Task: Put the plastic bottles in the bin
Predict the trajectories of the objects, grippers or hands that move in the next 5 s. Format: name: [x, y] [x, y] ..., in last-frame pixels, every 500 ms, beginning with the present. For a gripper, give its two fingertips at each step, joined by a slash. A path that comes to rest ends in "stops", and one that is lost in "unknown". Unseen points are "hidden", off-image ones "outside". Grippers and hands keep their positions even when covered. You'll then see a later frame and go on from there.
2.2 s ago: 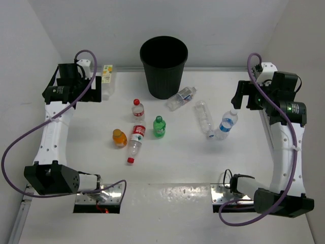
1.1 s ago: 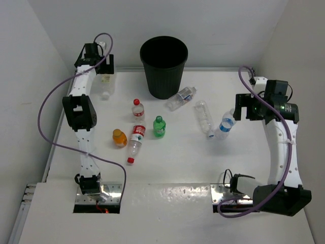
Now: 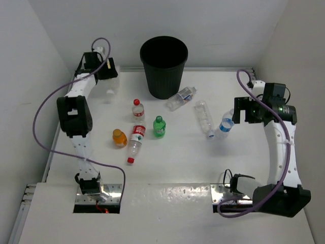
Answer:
clear bottle with fruit label: [111, 77] [133, 35] [157, 15] [165, 30] [168, 60] stops
water bottle with blue label: [226, 125] [226, 125] [226, 125] [226, 125] [226, 125] [226, 124] [223, 100] [197, 56] [162, 41] [163, 56] [172, 59]
robot's left gripper: [103, 75]/[116, 73] outside/[121, 2] [151, 23]/[167, 30] [148, 9]/[166, 16] [138, 8]/[158, 16] [118, 24]/[139, 36] [104, 61]/[124, 70] [111, 101]/[126, 112] [112, 104]/[126, 114] [115, 106]/[128, 115] [127, 100]/[138, 108]
robot's right gripper: [234, 118]/[253, 117] [235, 118]/[254, 118] [233, 120]/[252, 120] [233, 124]/[253, 124] [228, 131]/[247, 131] [223, 123]/[240, 123] [222, 113]/[229, 112] [205, 35]/[214, 32] [160, 36]/[166, 33] [147, 44]/[163, 38] [184, 34]/[203, 29]

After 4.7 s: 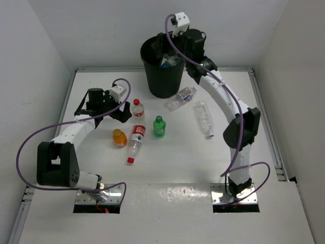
small red-capped bottle: [138, 111] [139, 109] [140, 101] [139, 31] [151, 50] hidden hidden hidden hidden hidden hidden
green bottle: [159, 127] [159, 127] [159, 127] [159, 127] [159, 127] [159, 127] [159, 127] [159, 127] [155, 97] [164, 37] [157, 53]
robot's left gripper: [119, 106]/[131, 114] [132, 94]/[143, 103] [140, 91]/[145, 95] [134, 14]/[143, 22] [151, 33]/[159, 38] [145, 19]/[163, 28] [79, 31]/[104, 36] [75, 73]/[96, 75] [75, 82]/[95, 85] [82, 89]/[101, 91] [90, 97]/[106, 104]
robot's right gripper: [154, 43]/[172, 37] [194, 37]/[215, 32] [200, 57]/[220, 53] [202, 84]/[220, 79] [196, 94]/[213, 88] [177, 110]/[190, 99] [160, 123]/[167, 110] [156, 125]/[160, 118] [154, 99]/[157, 95] [165, 30]/[171, 26] [159, 53]/[173, 46]

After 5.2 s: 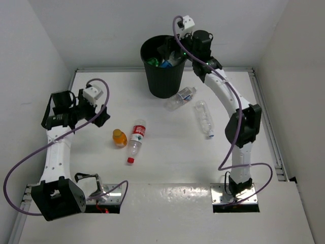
orange bottle: [119, 138] [119, 138] [119, 125] [120, 83] [143, 35] [157, 47] [154, 53] stops
clear unlabelled bottle: [205, 119] [205, 119] [205, 119] [205, 119] [205, 119] [205, 119] [205, 118] [205, 116] [190, 77] [166, 40] [163, 45]
robot's left gripper: [96, 105]/[109, 116] [110, 126]/[117, 140] [115, 129]/[121, 139] [114, 76]/[120, 85] [143, 23]/[153, 30] [150, 33]/[165, 43] [124, 7]/[147, 18] [93, 24]/[119, 33] [91, 44]/[113, 50] [88, 61]/[109, 64] [83, 62]/[104, 66]
robot's right gripper: [160, 47]/[174, 41] [178, 52]/[194, 44] [182, 67]/[197, 60] [195, 80]/[211, 74] [208, 97]/[224, 93] [208, 111]/[223, 107] [199, 119]/[213, 115] [201, 109]/[206, 108] [180, 50]/[186, 48] [160, 33]/[166, 31] [160, 36]/[166, 34]

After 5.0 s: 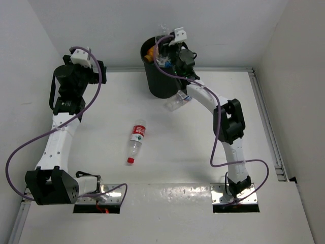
clear unlabelled bottle: [162, 45] [155, 51] [154, 51] stops
large bottle with red label: [136, 140] [136, 140] [136, 140] [136, 140] [141, 130] [148, 82] [155, 28] [164, 39] stops
robot's left gripper: [84, 63]/[104, 66] [110, 83]/[123, 96] [135, 116]/[147, 124] [134, 122]/[147, 127] [138, 128]/[146, 131] [148, 59]/[156, 64] [150, 16]/[161, 23] [158, 24]/[168, 29] [155, 35]/[171, 44] outside/[154, 0] [98, 23]/[122, 34]
robot's right gripper: [161, 36]/[167, 35] [167, 23]/[185, 21] [202, 38]/[222, 36] [206, 66]/[226, 64] [208, 68]/[228, 66] [206, 73]/[225, 70] [204, 80]/[223, 75] [203, 87]/[222, 82] [202, 88]/[220, 84] [196, 89]/[211, 82] [181, 105]/[181, 91]

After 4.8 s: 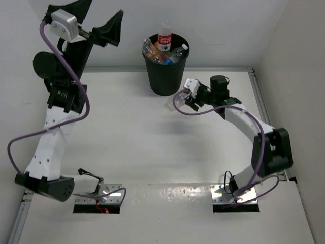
clear bottle with blue and white label: [181, 99] [181, 99] [181, 99] [181, 99] [180, 100] [177, 55] [181, 33] [182, 35] [173, 49] stops
robot's left gripper: outside/[122, 11] [101, 47]/[121, 54] [91, 53]/[112, 57] [93, 56]/[112, 59] [94, 57]/[112, 60] [102, 58]/[119, 63] [104, 58]/[120, 61] [100, 61]/[117, 63] [101, 66]/[117, 67] [102, 67]/[118, 67] [96, 62]/[112, 60]
robot's right gripper: [186, 102]/[190, 91] [177, 104]/[172, 91] [180, 108]/[172, 97] [182, 108]/[174, 97] [182, 111]/[176, 103] [168, 73]/[170, 59] [177, 14]/[188, 12] [188, 14]/[196, 21] [173, 38]/[182, 41] [168, 41]/[182, 44] [177, 30]/[195, 31]

